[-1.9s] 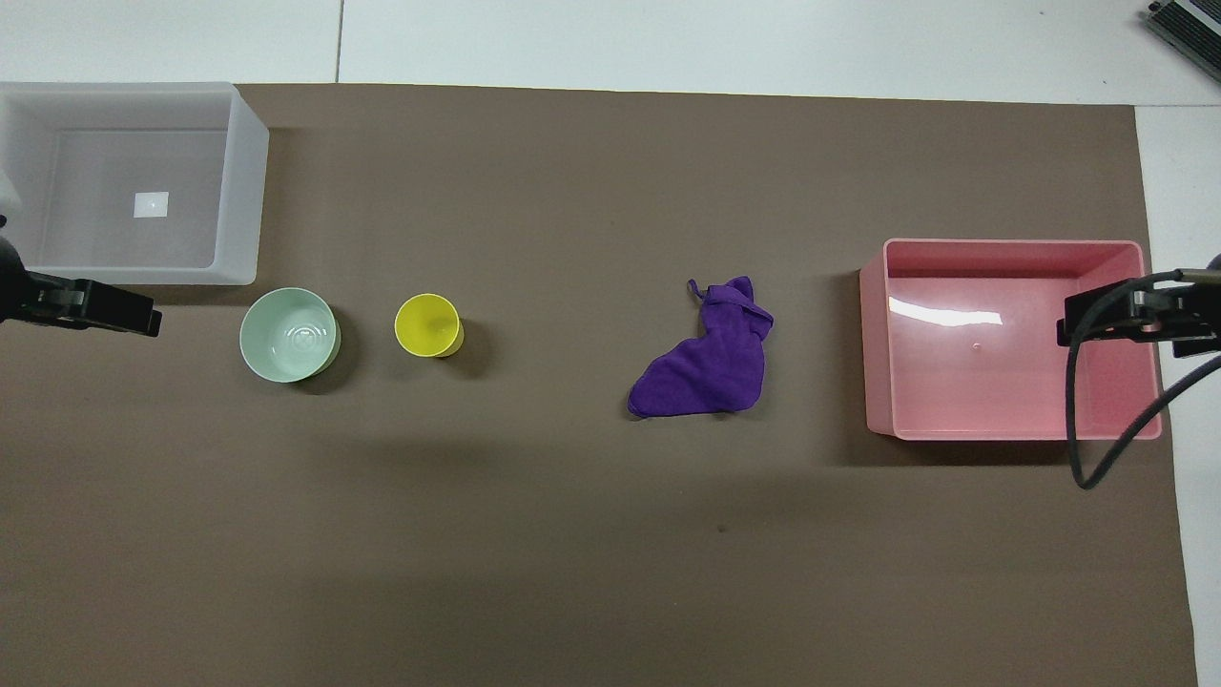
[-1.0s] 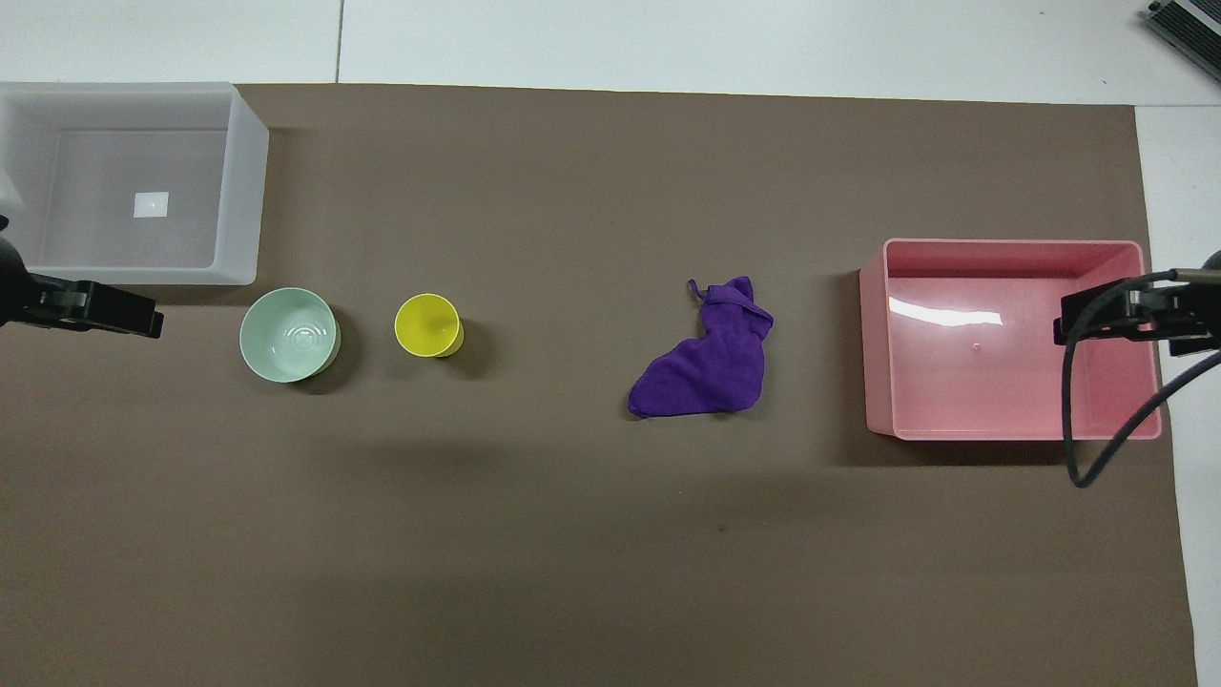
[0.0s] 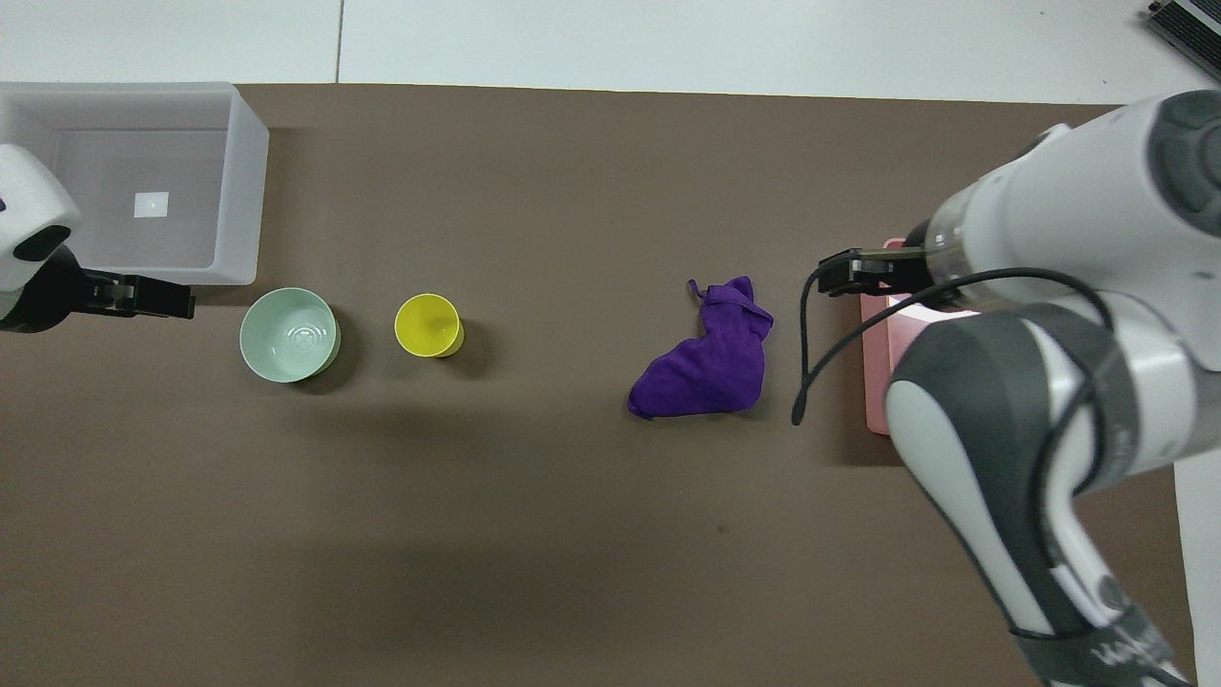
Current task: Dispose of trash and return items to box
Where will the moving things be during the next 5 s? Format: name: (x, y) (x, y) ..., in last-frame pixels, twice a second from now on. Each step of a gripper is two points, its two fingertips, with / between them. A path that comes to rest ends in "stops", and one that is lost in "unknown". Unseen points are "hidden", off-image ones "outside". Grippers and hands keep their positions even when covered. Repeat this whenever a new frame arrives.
mint green bowl: (290, 334) (290, 334) (291, 334) (297, 332) (272, 306) (180, 208) (124, 153) (115, 160) (140, 188) stops
purple cloth: (710, 357) (710, 357) (710, 357) (712, 357) (724, 355) (868, 328) (974, 312) (975, 337) (949, 340) stops
robot's left gripper: (218, 308)/(136, 306) (271, 319)/(201, 318) (283, 325)/(236, 326) (259, 321)/(256, 321) (198, 264)/(195, 265) (97, 172)/(94, 172) (74, 147)/(71, 148) (95, 183)/(92, 183) (100, 175)/(71, 177) (108, 182)/(25, 180) (235, 266)/(154, 260)
robot's right gripper: (815, 321)/(740, 322) (777, 350)/(709, 355) (753, 357)/(694, 363) (726, 362)/(715, 363) (772, 358)/(762, 357) (958, 325)/(947, 323) (1018, 314)/(1008, 312) (980, 349)/(966, 346) (1017, 335)/(952, 324) (1022, 323)/(942, 317) (1089, 333)/(994, 326)

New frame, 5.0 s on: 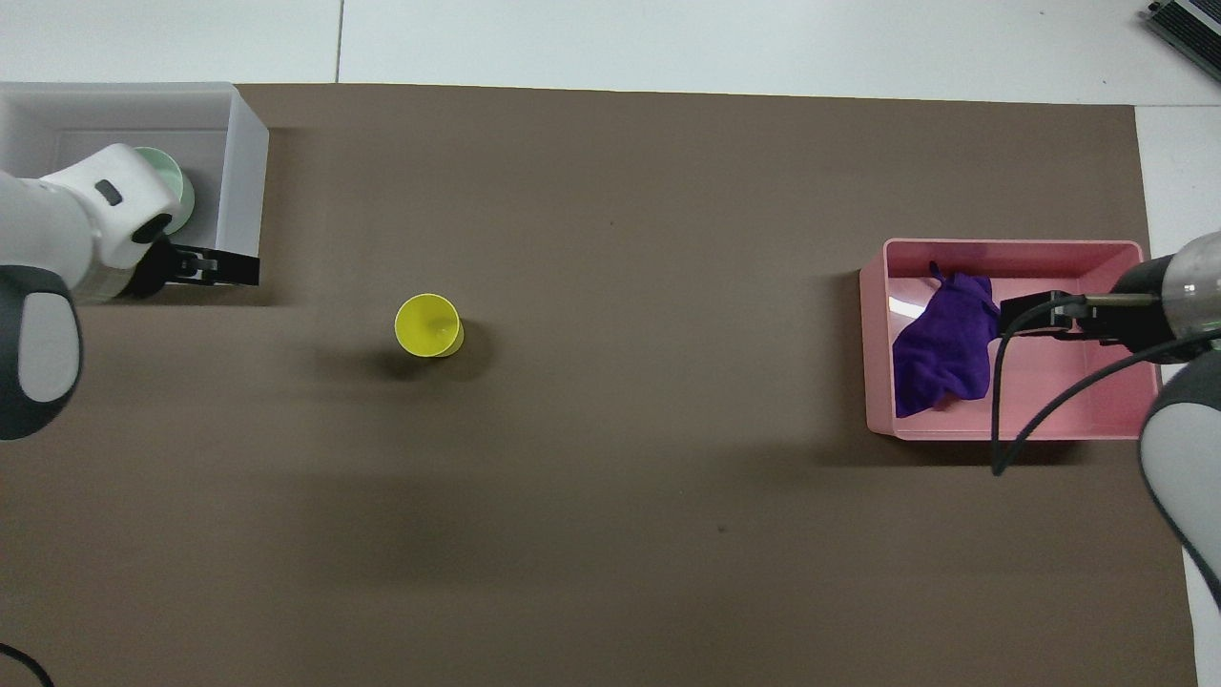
yellow cup: (429, 326) (429, 326) (430, 326) (393, 302) (291, 237) (156, 190) (113, 166) (121, 176) (139, 190) stops
robot's left gripper: (250, 270)/(169, 265) (396, 319)/(323, 313) (432, 324)/(381, 320) (399, 316)/(397, 316) (274, 242)/(271, 242) (106, 191)/(104, 192) (65, 162)/(63, 163) (85, 182)/(83, 182) (106, 193)/(100, 195) (116, 168)/(55, 175) (157, 182)/(73, 171)
robot's right gripper: (1099, 333)/(1003, 326) (1203, 350)/(1094, 338) (1190, 349)/(1083, 340) (1186, 351)/(1080, 343) stops

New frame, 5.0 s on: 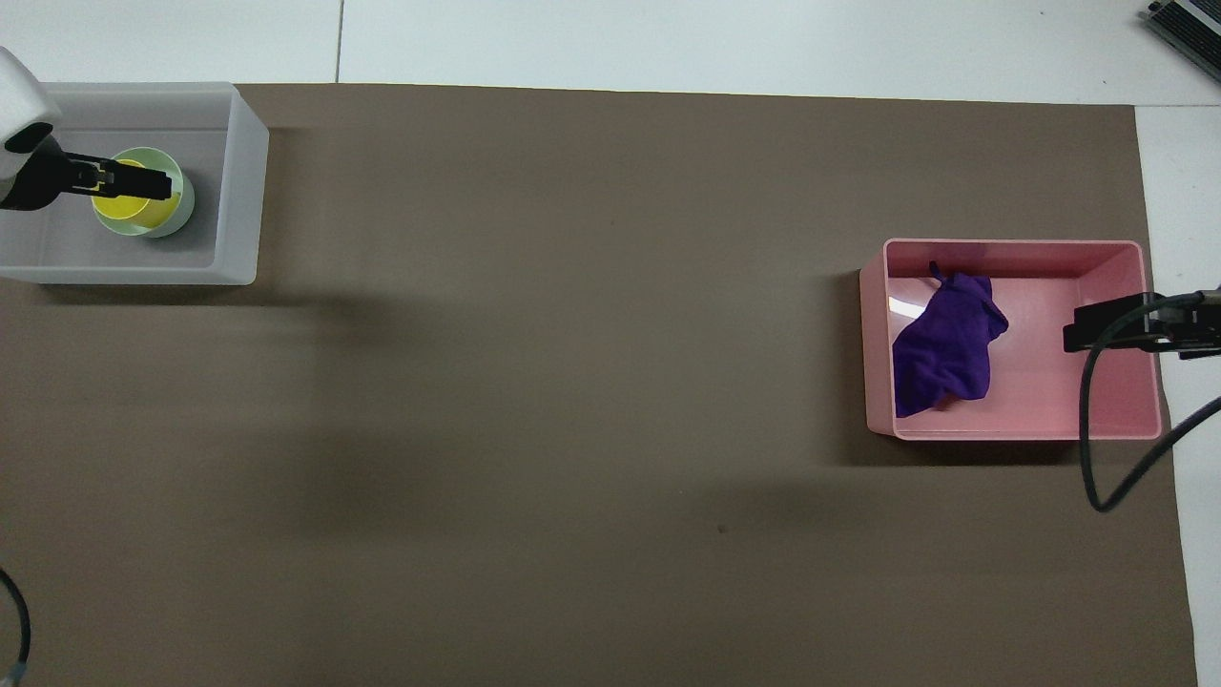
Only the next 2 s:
robot's left gripper: (161, 189)/(76, 177) (179, 254)/(80, 236) (157, 280)/(52, 262) (150, 303)/(45, 287) (145, 301)/(38, 289)

